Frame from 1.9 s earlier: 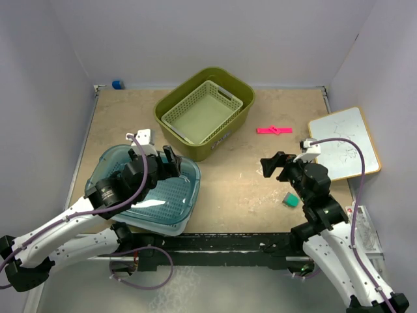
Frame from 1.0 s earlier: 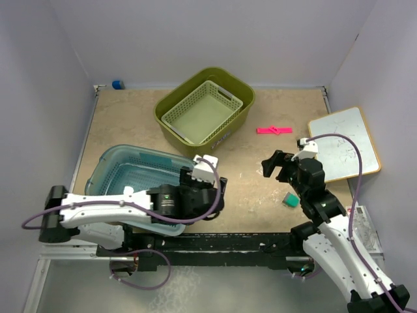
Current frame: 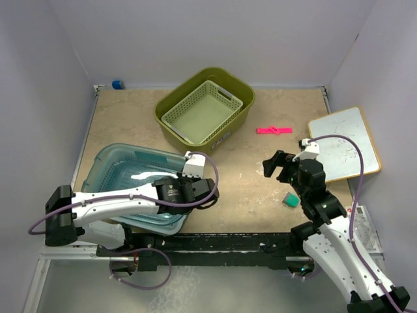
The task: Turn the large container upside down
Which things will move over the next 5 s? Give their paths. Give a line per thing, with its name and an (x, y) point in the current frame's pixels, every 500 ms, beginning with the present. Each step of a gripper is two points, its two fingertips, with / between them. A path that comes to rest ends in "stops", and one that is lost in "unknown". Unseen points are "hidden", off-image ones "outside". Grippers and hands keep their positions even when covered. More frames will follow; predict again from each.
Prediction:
translucent teal tub: (139, 186) (158, 155) (196, 138) (250, 162) (257, 171) (248, 168) (249, 170) (253, 177) (251, 177) (252, 175) (253, 173)
robot's left gripper: (190, 186)/(194, 187) (186, 147)/(189, 147) (234, 132)/(238, 132) (276, 159)/(279, 160) (265, 168)/(266, 169) (235, 159)/(235, 159) (231, 167)/(231, 165) (220, 190)/(224, 187) (216, 192)/(225, 189) (226, 193)/(244, 192) (232, 201)/(251, 204)
robot's right gripper: (264, 162)/(286, 165) (265, 162)/(286, 166) (287, 116)/(314, 126) (341, 108)/(370, 129) (336, 113)/(366, 127) (312, 118)/(341, 128) (293, 136)/(320, 142) (285, 144)/(311, 150) (269, 180)/(290, 194) (262, 172)/(278, 188) (261, 162)/(278, 178)

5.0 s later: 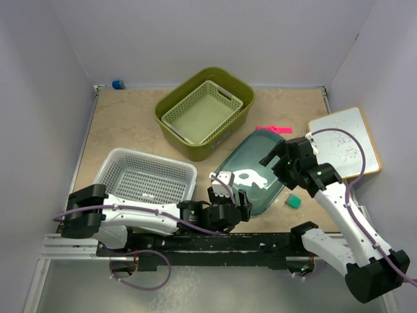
translucent teal tub: (253, 173) (255, 172) (246, 149) (251, 148) (257, 139) (267, 123) (268, 124) (270, 122) (272, 120) (274, 119) (276, 118)
light green perforated basket: (202, 113) (202, 113) (200, 110) (200, 110) (200, 110) (200, 110) (200, 110) (199, 110) (198, 109) stops
large olive green tub: (205, 113) (205, 113) (201, 110) (201, 110) (201, 110) (201, 110) (201, 110) (200, 108) (199, 108) stops
pink plastic clip: (274, 130) (274, 130) (278, 118) (278, 118) (280, 108) (273, 89) (273, 87) (273, 87) hidden hidden hidden
robot's left gripper: (232, 201)/(251, 204) (217, 187)/(235, 188) (200, 190)/(221, 192) (215, 183)/(234, 182) (245, 169)/(262, 169) (264, 152)/(280, 152) (254, 142)/(272, 145) (239, 138)/(257, 139) (244, 130)/(261, 132) (248, 134)/(264, 138) (203, 155)/(224, 160)
robot's right gripper: (261, 162)/(279, 178) (254, 186)/(273, 196) (249, 151)/(270, 159) (271, 151)/(294, 158) (285, 160)/(311, 167) (290, 168)/(317, 175) (287, 161)/(313, 168) (291, 155)/(318, 163) (295, 157)/(323, 164) (293, 162)/(321, 169) (282, 163)/(308, 169)

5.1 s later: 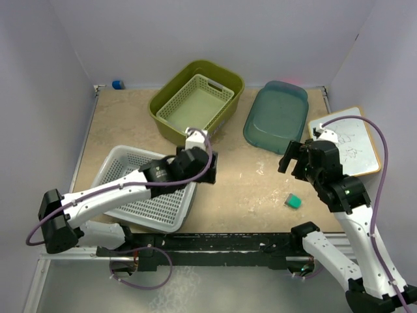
white perforated basket: (142, 189) (142, 189) (152, 185) (164, 180) (181, 177) (221, 182) (247, 180) (250, 180) (248, 187) (249, 187) (251, 181)
small green and grey block: (293, 201) (293, 201) (293, 201) (293, 201) (293, 201) (293, 201) (293, 201) (293, 201) (295, 202) (301, 206) (306, 210)
robot's left gripper: (194, 168)/(215, 171) (188, 194)/(196, 196) (176, 185)/(194, 187) (186, 193)/(189, 194) (185, 156)/(189, 156) (220, 160)/(223, 160) (246, 156)/(248, 155) (225, 146)/(227, 145) (213, 158)/(215, 158) (216, 151)/(223, 150) (209, 152)/(217, 151)
robot's right gripper: (281, 161)/(307, 168) (277, 158)/(302, 165) (276, 159)/(300, 166) (276, 160)/(300, 168) (280, 159)/(305, 166) (312, 134)/(342, 145) (338, 128)/(370, 143) (337, 134)/(370, 147) (330, 139)/(362, 152) (315, 146)/(346, 155) (293, 171)/(321, 179)

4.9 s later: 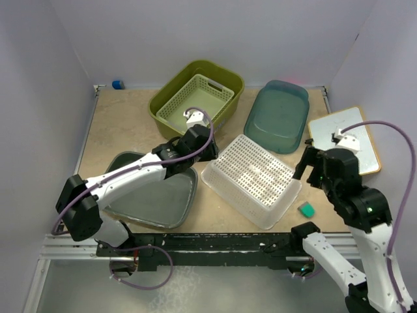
white perforated basket: (251, 181) (251, 181) (253, 181) (267, 185) (276, 186) stops
dark grey tub: (149, 190) (149, 190) (149, 190) (149, 190) (149, 190) (149, 190) (149, 190) (155, 187) (183, 176) (201, 177) (215, 181)
small green and grey block: (306, 210) (306, 210) (306, 210) (318, 213) (328, 216) stops
robot's left gripper: (210, 150)/(218, 150) (212, 157)/(227, 156) (219, 160)/(232, 161) (228, 178)/(240, 180) (238, 190)/(250, 192) (218, 167)/(235, 170) (178, 186)/(197, 188) (193, 195)/(195, 195) (200, 167)/(201, 167) (205, 168)/(206, 168) (211, 160)/(211, 160)
robot's right gripper: (297, 166)/(325, 174) (270, 191)/(292, 202) (264, 188)/(286, 196) (277, 184)/(301, 193) (288, 166)/(312, 178) (286, 165)/(311, 175) (276, 158)/(300, 166) (274, 157)/(298, 165) (271, 159)/(295, 166) (270, 156)/(293, 162) (267, 155)/(290, 162)

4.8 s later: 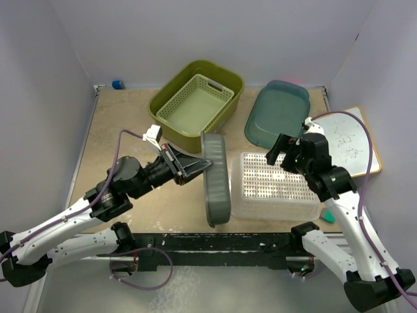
dark grey tub: (216, 179) (214, 185) (166, 190) (151, 191) (199, 182) (218, 178) (213, 176) (208, 173) (184, 191) (172, 198) (171, 198)
robot's left gripper: (211, 161)/(211, 161) (209, 166)/(209, 165) (169, 168)/(170, 167) (153, 173)/(154, 172) (218, 163)/(219, 162) (222, 159)/(222, 158) (200, 154)/(200, 153) (182, 155)/(189, 148) (136, 168)/(158, 159) (122, 155)/(145, 146) (178, 115)/(198, 115)
robot's right gripper: (268, 155)/(291, 161) (267, 156)/(289, 162) (264, 155)/(286, 162) (262, 155)/(284, 161) (264, 157)/(286, 163) (265, 157)/(287, 163) (265, 158)/(287, 164) (265, 158)/(287, 165) (264, 158)/(286, 164) (256, 154)/(277, 160) (251, 152)/(271, 157)

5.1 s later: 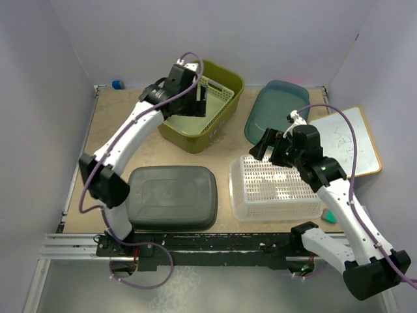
light green perforated basket: (195, 106) (197, 108) (196, 106) (194, 91) (193, 70) (144, 46) (106, 59) (110, 86) (115, 97) stops
robot's left gripper: (184, 111)/(204, 113) (199, 120)/(215, 126) (205, 134)/(210, 136) (206, 111)/(207, 111) (207, 94)/(208, 94) (149, 48)/(149, 47) (105, 69)/(105, 69) (113, 93)/(113, 93) (116, 99)/(115, 99) stops
robot's right gripper: (251, 151)/(271, 156) (257, 150)/(279, 156) (252, 148)/(274, 154) (252, 147)/(274, 153) (251, 146)/(273, 153) (250, 145)/(272, 152) (246, 144)/(266, 148) (229, 141)/(249, 143) (177, 151)/(192, 135) (179, 144)/(181, 141) (191, 146)/(200, 133)

